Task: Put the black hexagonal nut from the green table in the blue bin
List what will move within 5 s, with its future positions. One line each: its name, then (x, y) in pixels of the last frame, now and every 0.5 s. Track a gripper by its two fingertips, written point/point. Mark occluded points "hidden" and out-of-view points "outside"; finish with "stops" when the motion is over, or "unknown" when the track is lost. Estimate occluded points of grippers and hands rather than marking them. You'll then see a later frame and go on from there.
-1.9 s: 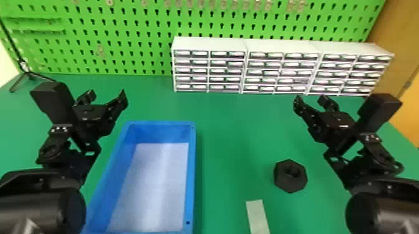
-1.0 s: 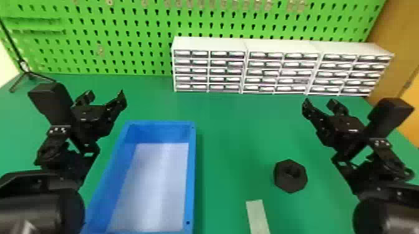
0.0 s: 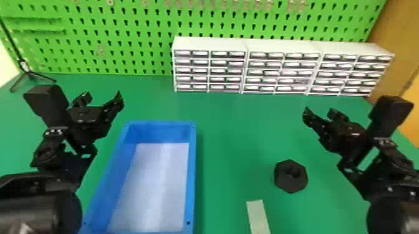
robot's left gripper: (93, 93)/(120, 92) (85, 93)/(113, 92) (78, 96)/(106, 94) (74, 100)/(102, 97) (74, 103)/(102, 100) (75, 102)/(103, 99) (75, 102)/(103, 99) (76, 101)/(104, 98) (78, 101)/(106, 98) stops
robot's right gripper: (307, 109)/(328, 110) (313, 123)/(336, 126) (317, 144)/(341, 147) (317, 161)/(341, 166) (310, 162)/(334, 166) (309, 161)/(333, 165) (308, 159)/(332, 164) (309, 158)/(333, 163) (299, 156)/(321, 159) (302, 159)/(324, 162) (303, 165)/(324, 168)

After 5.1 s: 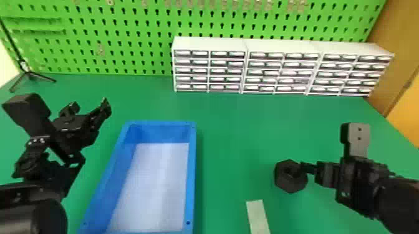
black hexagonal nut: (291, 176) (291, 176) (291, 176) (291, 176) (291, 176) (290, 177) (290, 178) (292, 175) (293, 163) (306, 120) (288, 83)
robot's left gripper: (80, 102)/(108, 99) (81, 103)/(108, 100) (82, 104)/(109, 101) (84, 103)/(111, 100) (85, 103)/(111, 100) (85, 103)/(112, 101) (86, 103)/(112, 101) (86, 104)/(112, 101) (86, 104)/(112, 101) (86, 106)/(112, 103) (89, 108)/(115, 105)
robot's right gripper: (302, 165)/(324, 168) (298, 164)/(319, 166) (294, 169)/(315, 170) (296, 168)/(316, 169) (295, 170)/(315, 172) (293, 172)/(313, 173) (293, 174)/(312, 175) (295, 173)/(303, 174) (301, 162)/(307, 162) (322, 121)/(329, 122) (298, 76)/(305, 76)

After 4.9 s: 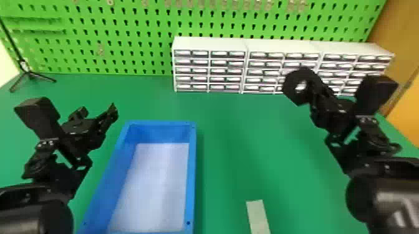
black hexagonal nut: (301, 86) (236, 78) (182, 101) (154, 122) (156, 138) (158, 155) (161, 168) (166, 165) (171, 163) stops
robot's right gripper: (310, 83)/(316, 83) (241, 70)/(247, 69) (185, 95)/(190, 92) (153, 113)/(158, 109) (139, 123)/(144, 118) (133, 130)/(147, 118) (131, 139)/(155, 118) (146, 130)/(169, 111) (192, 120)/(215, 109) (233, 114)/(257, 107) (265, 109)/(291, 107)

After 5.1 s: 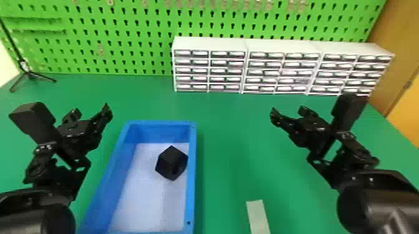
robot's left gripper: (82, 108)/(108, 104) (77, 105)/(104, 100) (67, 100)/(94, 95) (68, 92)/(96, 88) (76, 90)/(103, 86) (78, 91)/(105, 87) (79, 96)/(106, 92) (80, 94)/(107, 90) (81, 95)/(108, 91) stops
robot's right gripper: (272, 108)/(297, 107) (300, 110)/(327, 113) (307, 110)/(334, 114) (294, 107)/(320, 110) (294, 108)/(320, 111) (300, 107)/(326, 110) (302, 108)/(329, 111) (302, 109)/(329, 112) (301, 110)/(328, 113) (301, 112)/(327, 115) (299, 113)/(326, 115)

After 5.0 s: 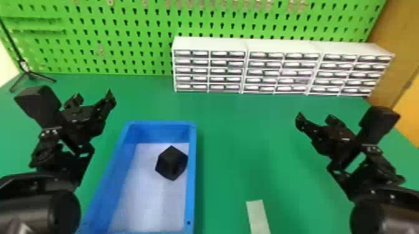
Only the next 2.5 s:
robot's right gripper: (299, 113)/(326, 115) (295, 111)/(322, 112) (293, 111)/(320, 112) (291, 110)/(317, 111) stops

